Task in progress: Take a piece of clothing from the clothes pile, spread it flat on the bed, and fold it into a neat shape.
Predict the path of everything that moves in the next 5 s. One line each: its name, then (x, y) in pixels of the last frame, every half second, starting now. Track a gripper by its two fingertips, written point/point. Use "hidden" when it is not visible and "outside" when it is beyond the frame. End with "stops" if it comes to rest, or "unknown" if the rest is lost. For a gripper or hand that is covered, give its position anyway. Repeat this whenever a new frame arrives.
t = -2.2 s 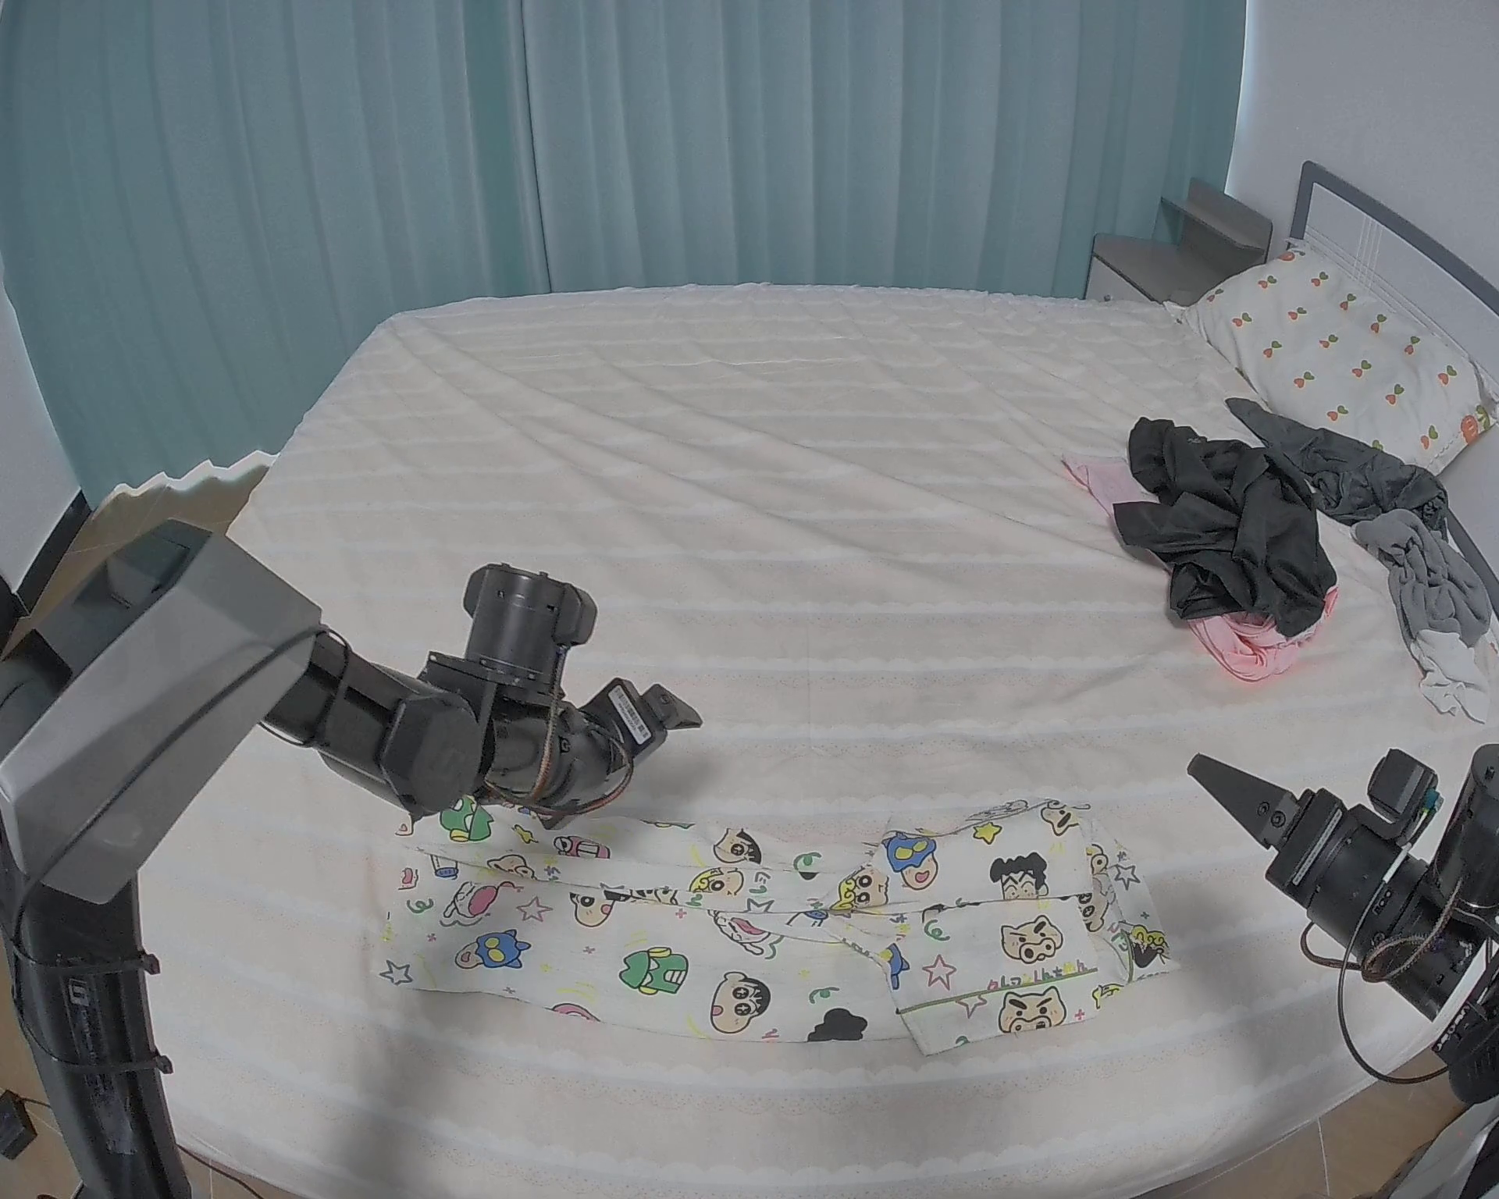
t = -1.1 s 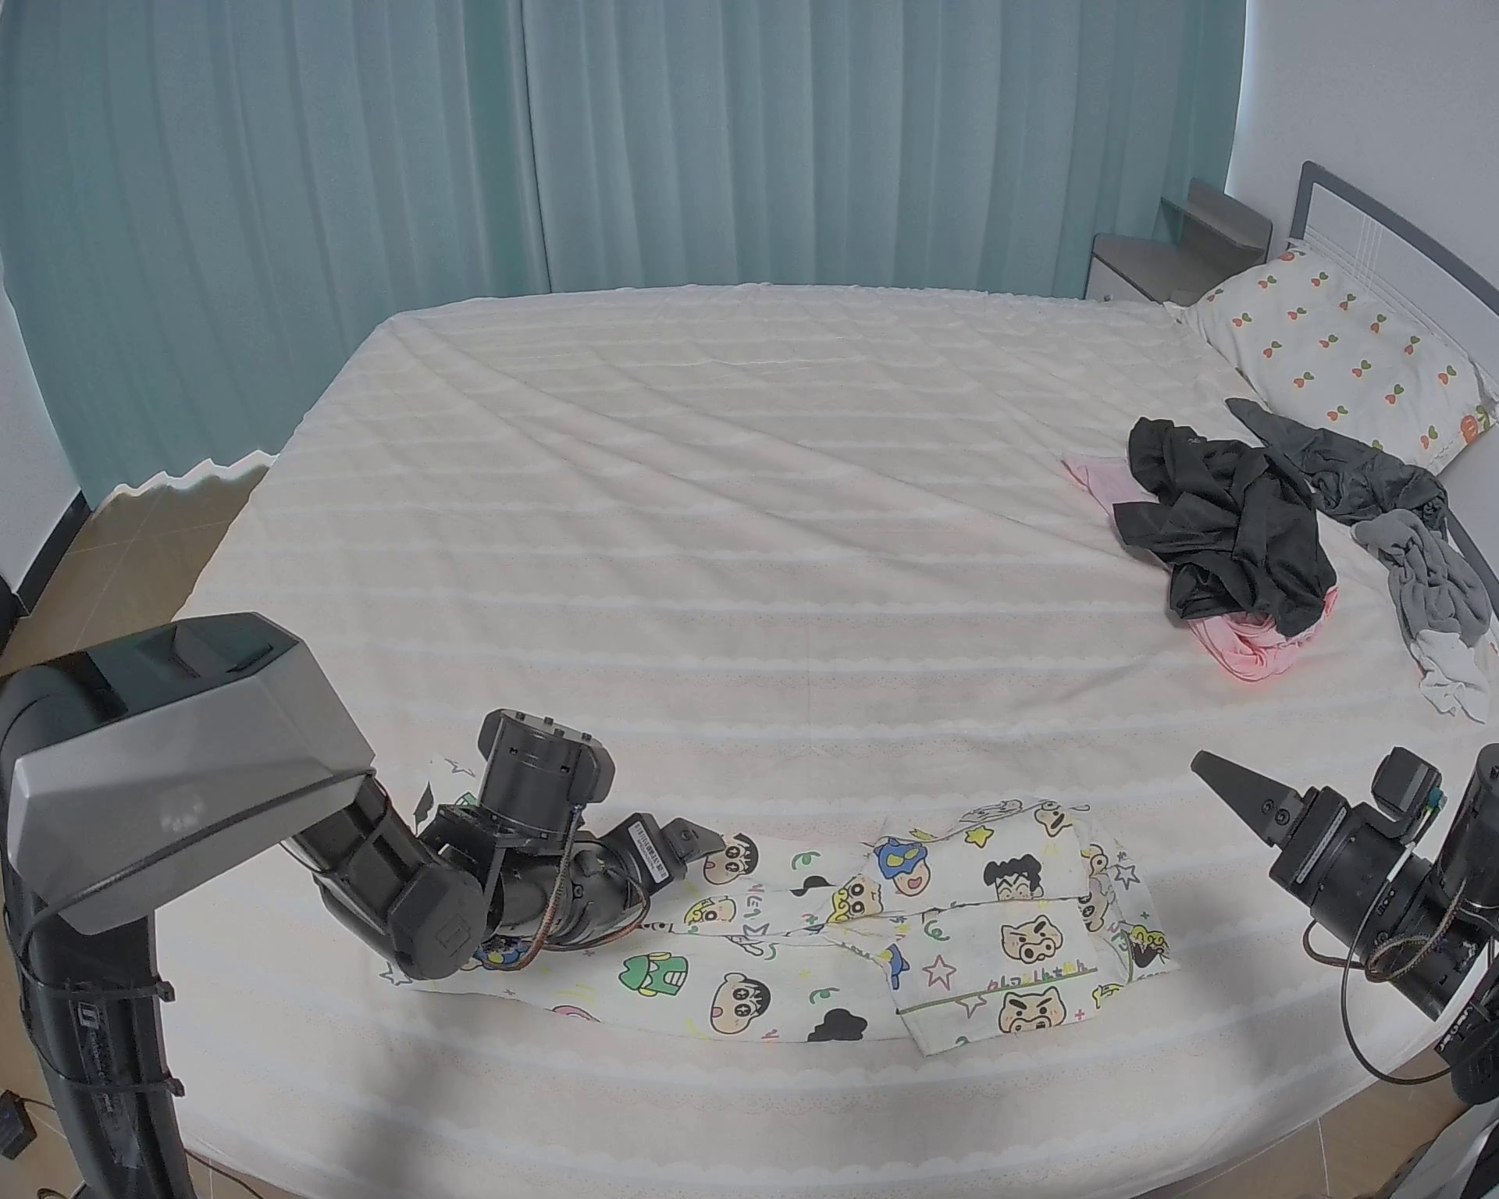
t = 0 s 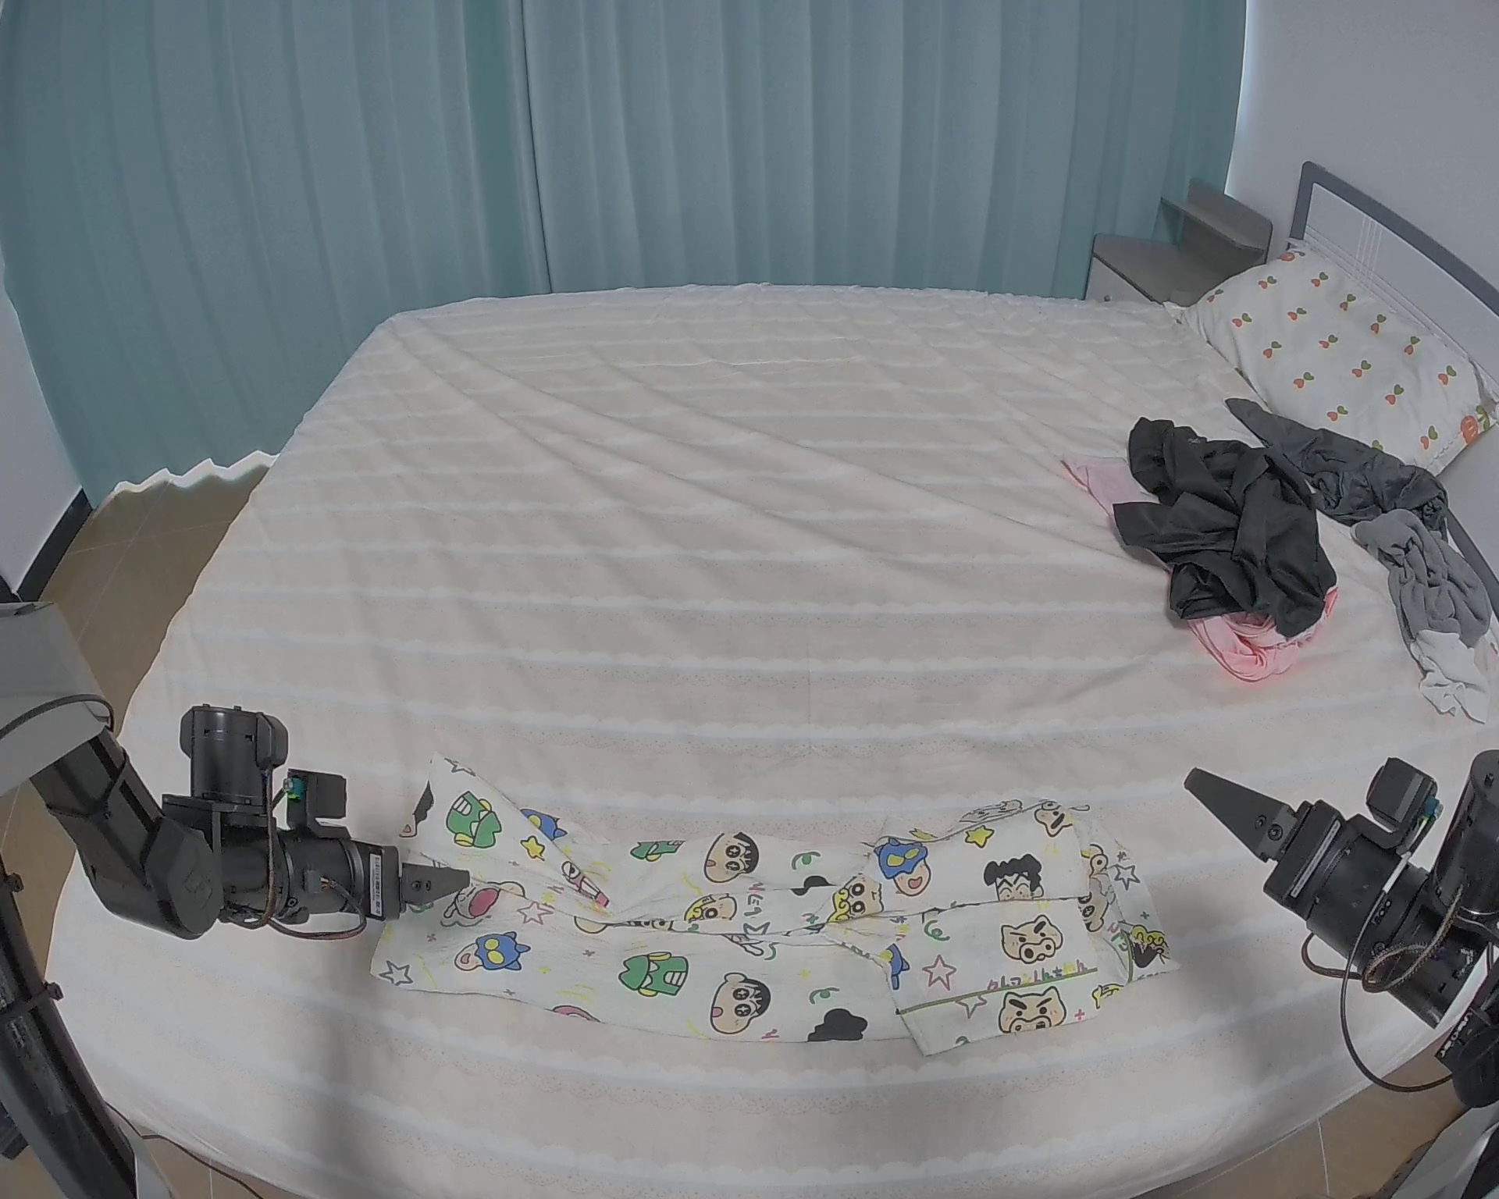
white cartoon-print garment: (768, 918) (768, 918) (768, 918) (766, 918) (754, 918) (653, 907) (539, 894) (528, 889) (568, 887) (607, 886) (629, 890)
robot's left gripper: (379, 860)/(465, 877) (388, 864)/(473, 863) (418, 870)/(506, 869) (465, 893)/(471, 893) (434, 883)/(440, 883) (362, 851)/(368, 851) (223, 791)/(228, 789) (201, 758)/(205, 756) (387, 761)/(394, 760) (619, 811)/(629, 811) (661, 831)/(715, 830)
robot's right gripper: (1194, 779)/(1247, 822) (1189, 783)/(1243, 823) (1180, 788)/(1236, 827) (1181, 787)/(1236, 827) (1182, 786)/(1237, 827) (1183, 786)/(1238, 826) (1184, 785)/(1239, 826) (1202, 770)/(1255, 814) (1212, 761)/(1263, 805) stops

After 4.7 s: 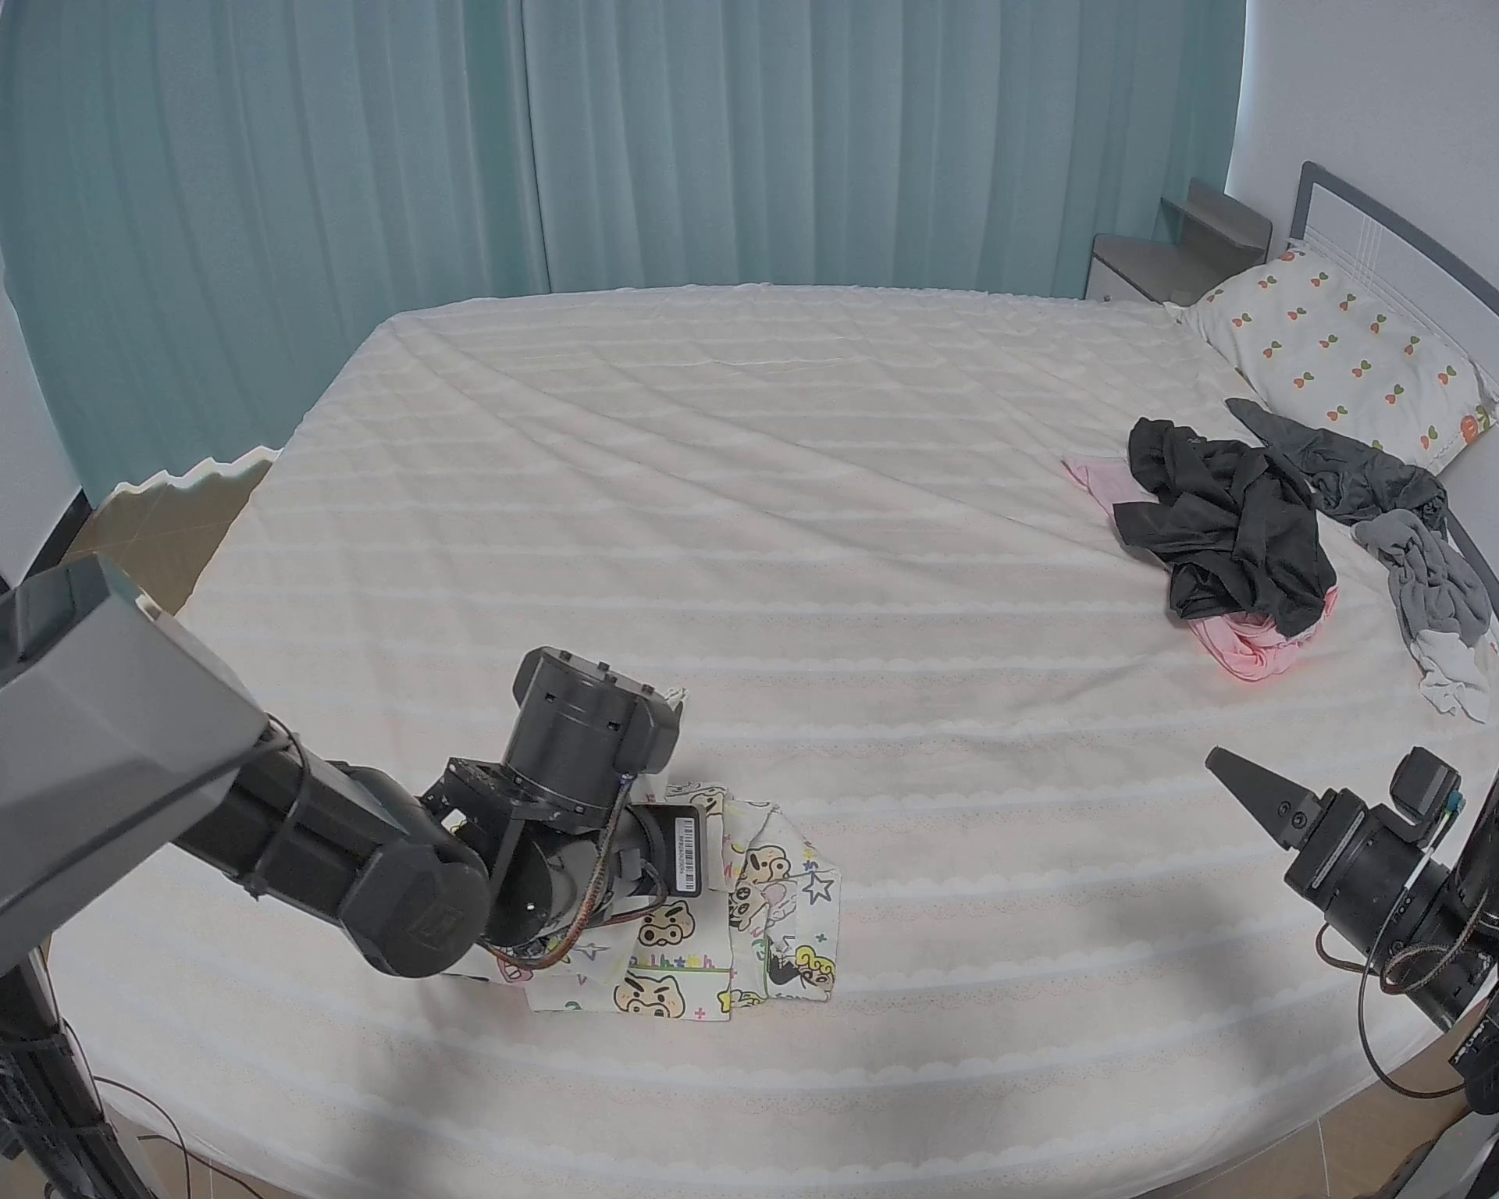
white cartoon-print garment: (621, 885) (632, 892) (632, 892) (632, 892) (663, 892) (682, 899) (703, 903) (704, 875) (699, 839) (745, 836) (803, 842)
robot's left gripper: (655, 829)/(664, 829) (630, 816)/(758, 810) (542, 855)/(672, 834) (508, 913)/(611, 877) (505, 931)/(607, 894) (495, 931)/(593, 890) (489, 970)/(587, 937) (482, 966)/(579, 930) (464, 926)/(550, 879) (452, 917)/(534, 865) (453, 922)/(535, 872)
robot's right gripper: (1216, 757)/(1266, 802) (1216, 757)/(1266, 802) (1214, 760)/(1264, 804) (1202, 781)/(1256, 823) (1182, 807)/(1240, 845) (1107, 867)/(1177, 890) (1020, 886)/(1104, 903) (921, 876)/(1014, 893) (864, 828)/(959, 845) (854, 820)/(948, 840) (899, 813)/(991, 838)

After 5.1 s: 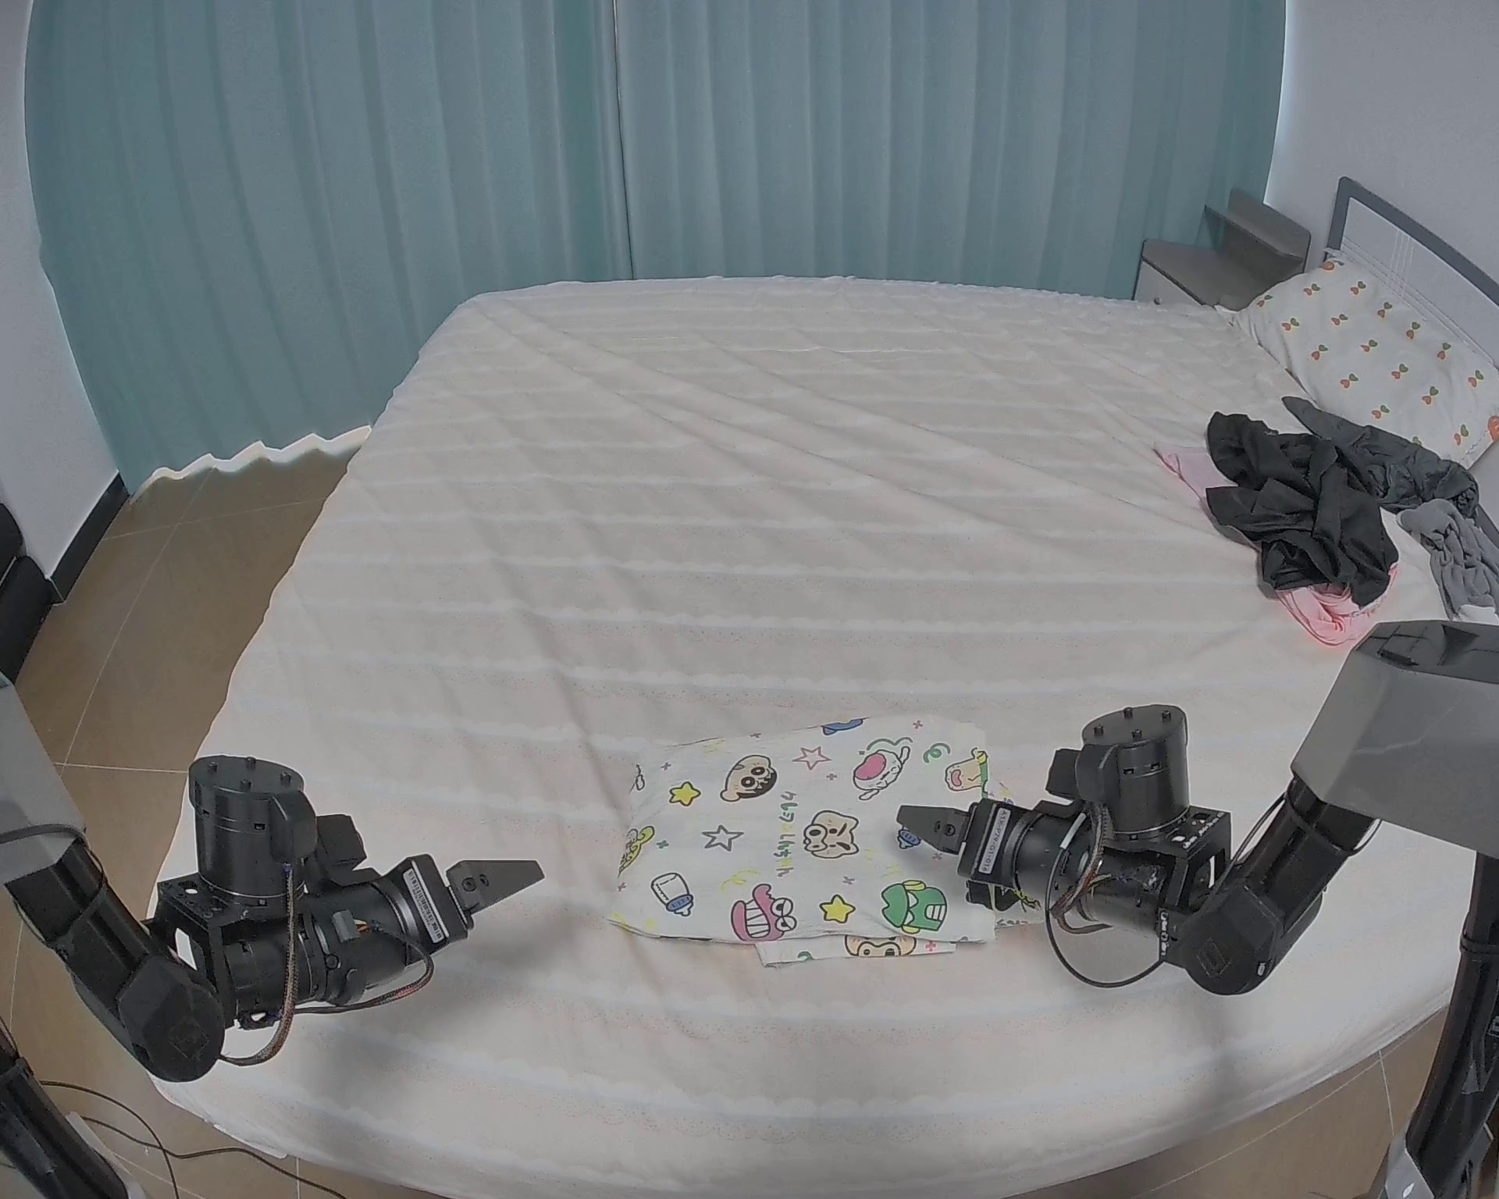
robot's left gripper: (453, 923)/(535, 873) (456, 930)/(539, 880) (460, 930)/(542, 881) (461, 933)/(544, 884) (461, 934)/(544, 885) (489, 953)/(571, 898) (603, 957)/(665, 863) (649, 940)/(716, 850) (669, 910)/(672, 906) (667, 937)/(671, 933) (624, 973)/(693, 904)
robot's right gripper: (906, 813)/(998, 838) (911, 830)/(1003, 851) (958, 853)/(963, 854) (996, 856)/(1002, 857) (1014, 859)/(1019, 860) (982, 865)/(1068, 885) (1013, 844)/(1093, 868) (1031, 871)/(1109, 895) (1031, 876)/(1109, 899) (1032, 876)/(1110, 898) (1033, 891)/(1111, 911)

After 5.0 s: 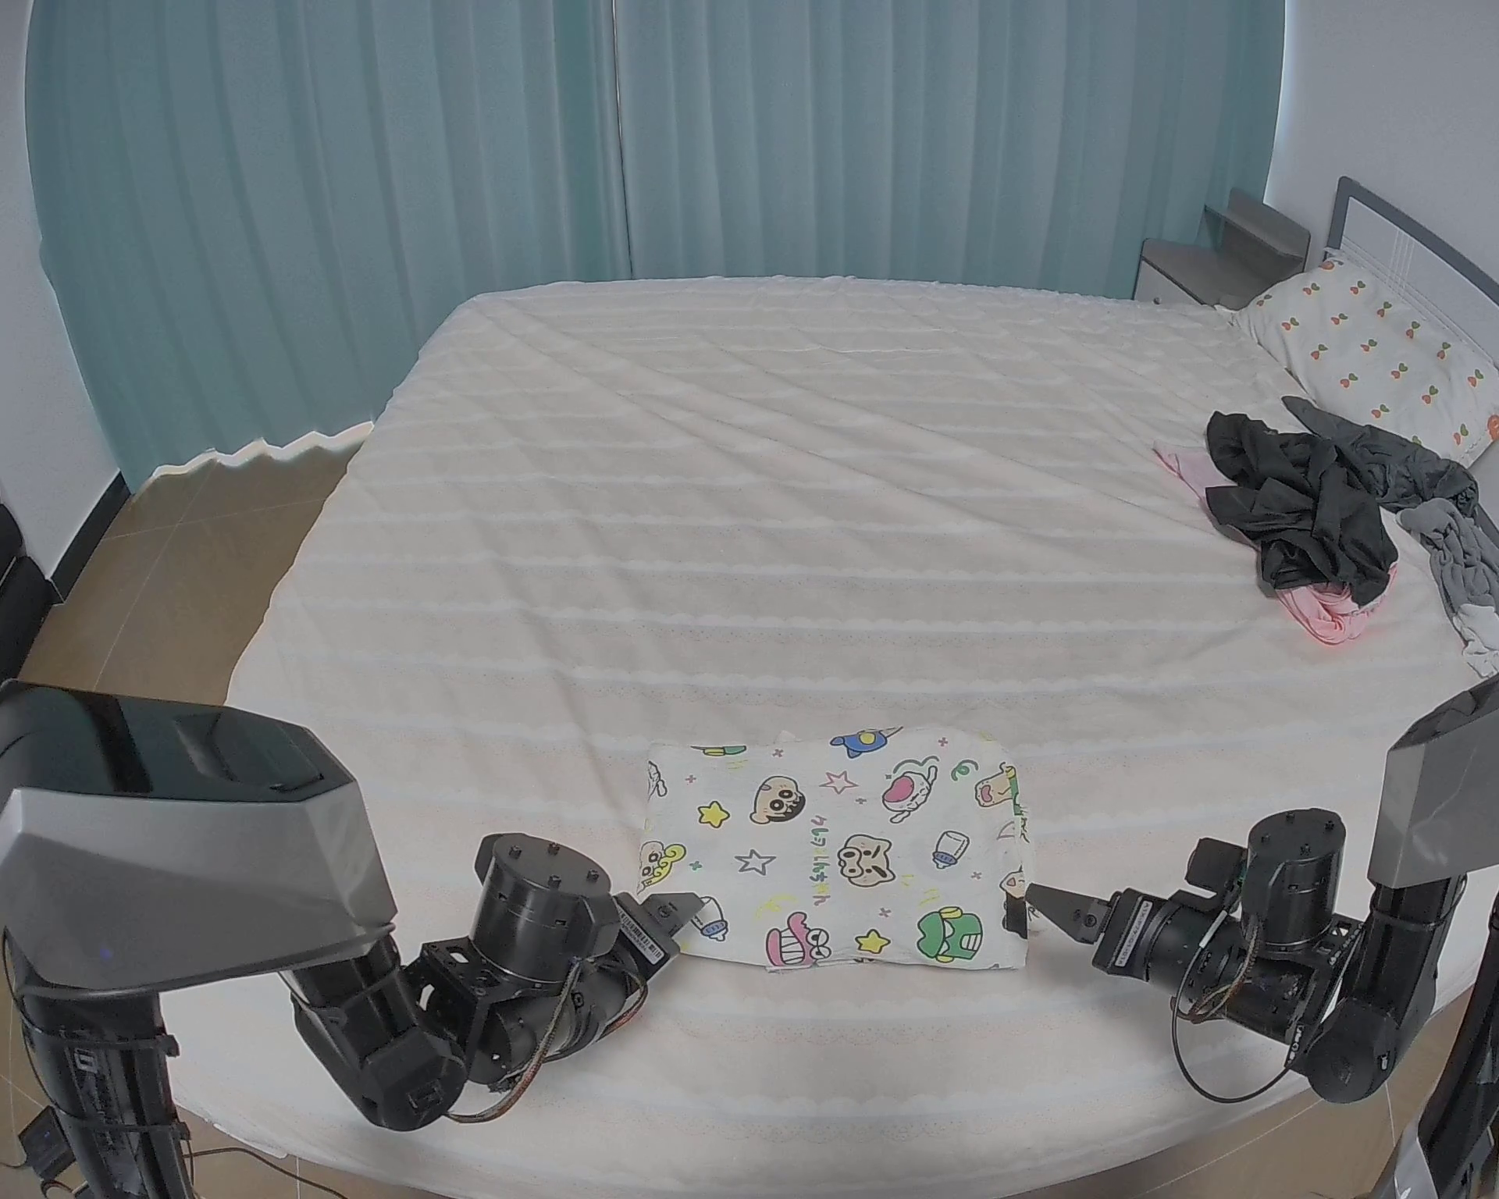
white cartoon-print garment: (836, 850) (836, 858) (842, 933) (840, 958) (836, 966) (834, 970) (831, 971) (835, 976) (844, 977) (856, 975) (871, 975)
robot's left gripper: (624, 973)/(693, 904) (592, 916)/(670, 833) (585, 870)/(676, 807) (569, 906)/(661, 884) (600, 923)/(685, 904) (635, 950)/(720, 935) (708, 965)/(739, 959) (702, 966)/(707, 965) (692, 965)/(698, 964) (691, 964)/(698, 963) (716, 961)/(723, 961)
robot's right gripper: (1033, 891)/(1111, 911) (1034, 888)/(1113, 908) (1028, 908)/(1108, 923) (1004, 955)/(1084, 958) (993, 968)/(1063, 974) (958, 977)/(1029, 982) (932, 968)/(957, 971) (945, 959)/(950, 960) (969, 943)/(974, 944) (986, 942)/(991, 943) (994, 940)/(999, 941)

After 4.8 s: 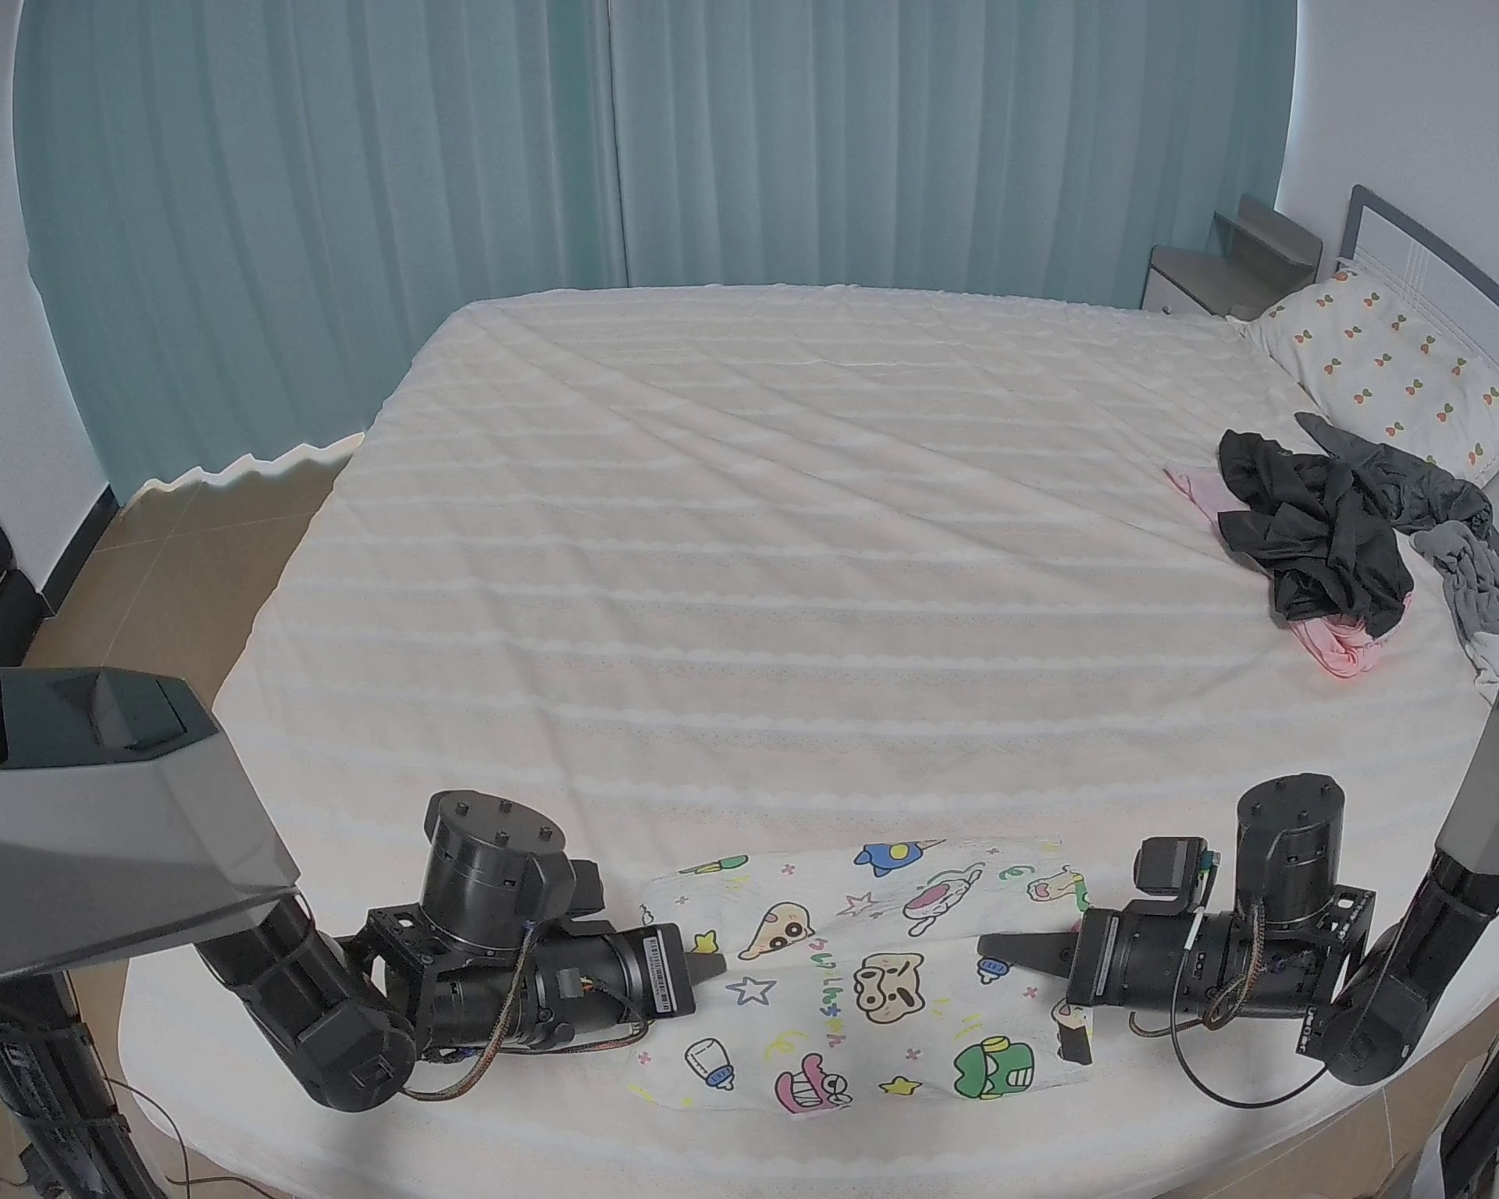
white cartoon-print garment: (864, 974) (880, 976) (896, 978) (891, 991) (881, 1005) (872, 1019) stops
robot's left gripper: (705, 960)/(711, 959) (729, 960)/(735, 959) (761, 962)/(768, 961) (757, 971)/(764, 970) (734, 993)/(740, 992) (671, 1017)/(773, 1004) (580, 984)/(685, 959) (455, 892)/(554, 855) (219, 819)/(313, 787) outside/(66, 880) (67, 999)/(168, 1046)
robot's right gripper: (991, 938)/(996, 939) (1005, 935)/(1011, 936) (1020, 938)/(1026, 939) (1020, 952)/(1026, 953) (998, 980)/(1004, 981) (982, 1023)/(1033, 1024) (1049, 943)/(1125, 961) (1173, 868)/(1244, 885) (1352, 870)/(1408, 864) (1421, 958)/(1489, 919) (1408, 1007)/(1489, 956)

